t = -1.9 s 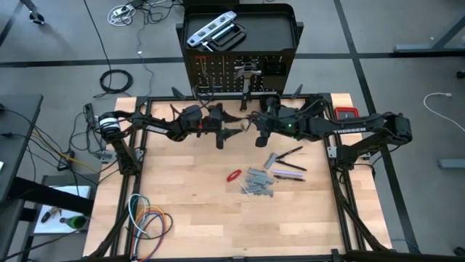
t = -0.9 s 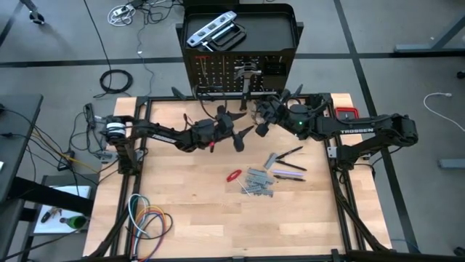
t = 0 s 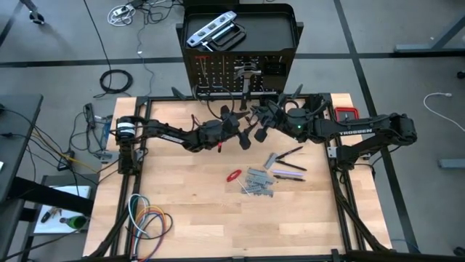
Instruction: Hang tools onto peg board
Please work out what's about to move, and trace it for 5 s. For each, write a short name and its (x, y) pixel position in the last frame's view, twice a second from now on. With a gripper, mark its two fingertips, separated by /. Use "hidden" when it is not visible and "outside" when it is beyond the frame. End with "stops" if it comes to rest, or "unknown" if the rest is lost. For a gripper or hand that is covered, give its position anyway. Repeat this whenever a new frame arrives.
clear safety glasses: (251, 117) (251, 117) (249, 118) (244, 114) (237, 109) (226, 102) (216, 95) stops
robot's left gripper: (250, 113)/(257, 123) (250, 114)/(255, 122) (249, 116)/(254, 124) (248, 117)/(254, 125) (236, 108)/(242, 115) (227, 111)/(233, 117) (214, 101)/(221, 105) (212, 97)/(219, 100) stops
robot's right gripper: (251, 109)/(252, 107) (251, 109)/(252, 106) (254, 110)/(257, 105) (259, 106)/(263, 98) (259, 113)/(262, 105) (259, 140)/(262, 132) (262, 135)/(266, 128) stops

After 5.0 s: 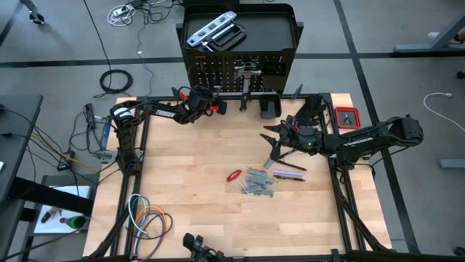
robot's left gripper: (212, 94)/(221, 97) (206, 95)/(218, 101) (211, 111)/(221, 120) (228, 154)/(231, 167) (236, 171)/(236, 183) (229, 167)/(230, 177) (230, 172)/(231, 182) (228, 171)/(228, 182) (223, 151)/(224, 161) (227, 161)/(226, 171) (230, 163)/(227, 170)
robot's right gripper: (260, 134)/(264, 127) (260, 134)/(264, 127) (260, 136)/(263, 129) (257, 144)/(259, 136) stops

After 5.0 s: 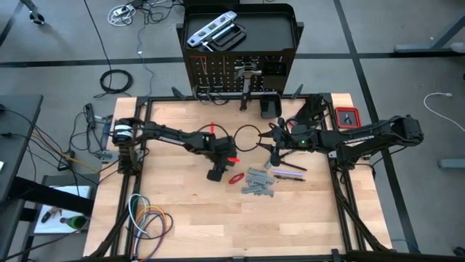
red T-handle hex key: (235, 176) (240, 164) (244, 152) (253, 143) (258, 140) (257, 139) (256, 137) (255, 136) (235, 111) (220, 80) (212, 65)
robot's left gripper: (230, 163)/(227, 170) (228, 168)/(228, 169) (235, 152)/(235, 152) (243, 139)/(243, 139) (250, 139)/(250, 139) (247, 136)/(248, 143) (245, 133)/(246, 136) (241, 134)/(241, 134) (221, 109)/(221, 109) (218, 79)/(218, 79) (213, 68)/(213, 68)

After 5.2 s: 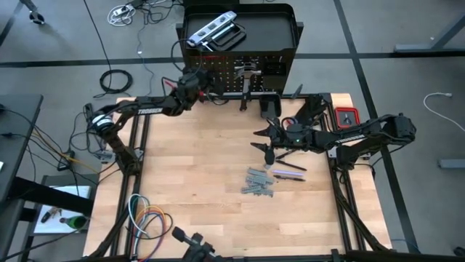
robot's left gripper: (214, 69)/(214, 69) (214, 70)/(216, 70) (210, 83)/(218, 89) (227, 133)/(231, 142) (228, 142)/(233, 152) (229, 147)/(233, 157) (216, 152)/(221, 162) (218, 156)/(222, 165) stops
robot's right gripper: (251, 144)/(254, 134) (251, 144)/(253, 134) (251, 145)/(254, 135) (262, 159)/(263, 149) (263, 162)/(264, 151) (253, 153)/(256, 142) (269, 168)/(273, 159) (266, 186)/(269, 176) (255, 198)/(254, 186) (257, 190)/(256, 184) (259, 179)/(259, 174)

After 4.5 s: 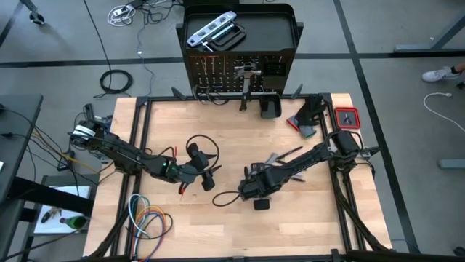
robot's right gripper: (257, 190)/(256, 185) (259, 177)/(259, 171) (268, 132)/(271, 127) (267, 116)/(271, 113) (267, 114)/(273, 110) (259, 149)/(261, 142) (261, 182)/(262, 171) (261, 181)/(261, 173) (261, 162)/(263, 157) (267, 118)/(270, 115) (268, 113)/(274, 108)

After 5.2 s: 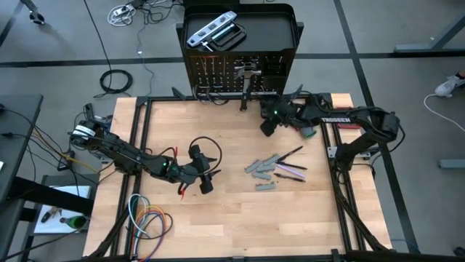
gray plastic strip: (265, 187) hidden hidden hidden hidden (262, 140) hidden (269, 113) stops
robot's right gripper: (265, 121)/(272, 115) (259, 180)/(259, 170) (266, 195)/(266, 186) (268, 190)/(268, 184) (265, 172)/(265, 167) (270, 121)/(273, 117) (269, 115)/(276, 107) (261, 155)/(264, 145) (273, 164)/(275, 154) (274, 166)/(274, 158) (269, 159)/(270, 157)

